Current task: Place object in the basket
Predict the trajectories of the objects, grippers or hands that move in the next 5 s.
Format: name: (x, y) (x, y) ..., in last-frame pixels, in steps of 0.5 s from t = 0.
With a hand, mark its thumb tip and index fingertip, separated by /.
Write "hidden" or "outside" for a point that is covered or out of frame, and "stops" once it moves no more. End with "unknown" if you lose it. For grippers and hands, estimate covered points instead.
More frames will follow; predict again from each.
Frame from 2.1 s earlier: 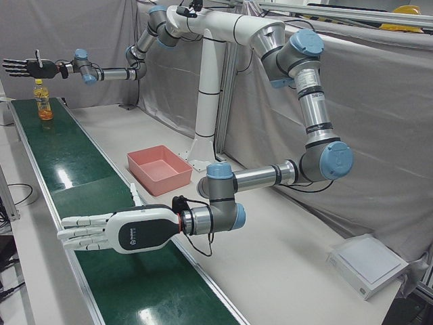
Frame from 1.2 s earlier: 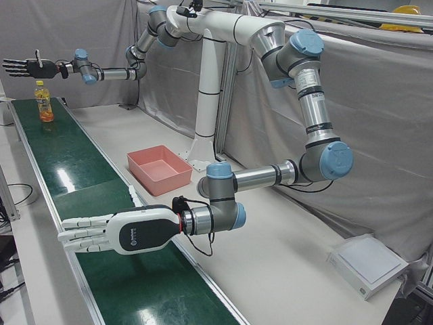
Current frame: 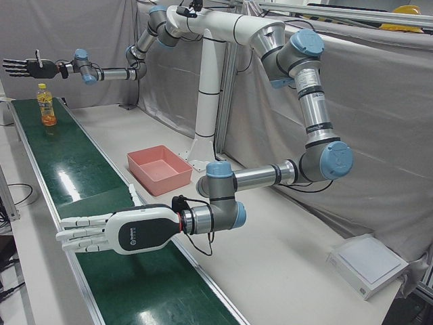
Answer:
yellow-capped drink bottle: (46, 106) (47, 107) (47, 108) (48, 109) (49, 111) (50, 112) (51, 113) (52, 115) (53, 116) (54, 118) (55, 119)

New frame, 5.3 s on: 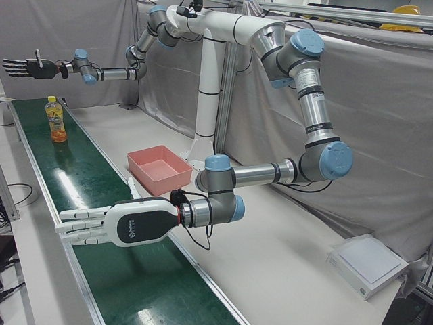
yellow-capped drink bottle: (55, 121) (56, 122) (58, 123) (59, 125) (60, 127) (61, 129) (62, 130) (63, 132) (64, 133) (66, 135) (67, 138)
right robot hand: (130, 179)/(60, 215) (130, 178)/(60, 214) (130, 177)/(60, 213) (130, 176)/(59, 212) (130, 176)/(59, 211) (130, 176)/(59, 211) (130, 176)/(59, 211) (130, 176)/(59, 211) (130, 176)/(59, 211) (126, 170)/(55, 201) (120, 159)/(47, 183)

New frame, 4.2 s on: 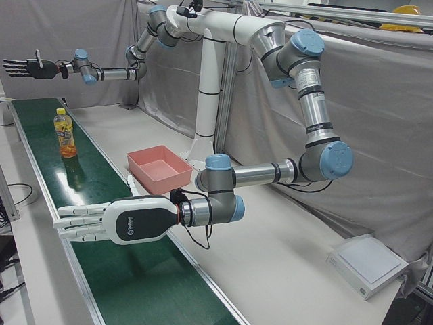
yellow-capped drink bottle: (65, 134) (66, 137) (68, 139) (69, 141) (71, 144) (73, 146) (74, 148) (76, 151) (77, 153) (79, 155) (82, 158)
right robot hand: (130, 176)/(59, 211) (123, 165)/(51, 193) (117, 154)/(44, 175) (111, 145)/(39, 161) (108, 142)/(40, 157) (105, 139)/(42, 153) (104, 138)/(41, 152) (103, 139)/(40, 152) (104, 139)/(42, 152) (101, 140)/(49, 152) (96, 143)/(58, 151)

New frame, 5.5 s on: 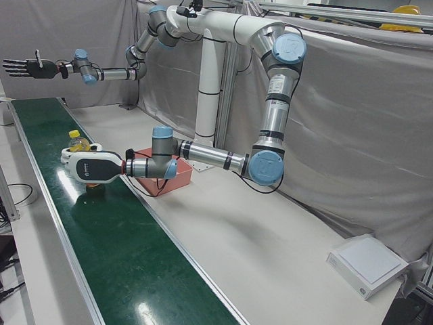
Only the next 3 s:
yellow-capped drink bottle: (84, 160) (97, 151) (110, 141) (121, 138) (130, 143) (140, 148) (144, 154)
right robot hand: (91, 146)/(66, 150) (103, 138)/(79, 141) (115, 130)/(92, 132) (127, 125)/(103, 128) (140, 124)/(111, 127) (152, 123)/(119, 126) (161, 120)/(123, 126)

